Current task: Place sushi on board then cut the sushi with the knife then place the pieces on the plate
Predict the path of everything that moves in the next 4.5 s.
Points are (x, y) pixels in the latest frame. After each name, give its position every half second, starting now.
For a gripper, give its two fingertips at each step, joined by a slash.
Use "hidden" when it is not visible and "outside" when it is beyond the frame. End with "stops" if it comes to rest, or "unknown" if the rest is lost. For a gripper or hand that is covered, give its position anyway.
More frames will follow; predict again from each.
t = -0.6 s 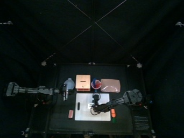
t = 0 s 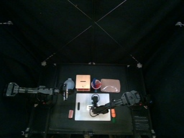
robot's right gripper: (92, 106)/(98, 106) (93, 105)/(99, 106) (96, 102)/(102, 100) (100, 92)/(105, 89) (102, 85)/(106, 81) (100, 84)/(103, 80) (98, 85)/(101, 80) (98, 86)/(101, 82) (99, 86)/(101, 82) (100, 86)/(101, 83)

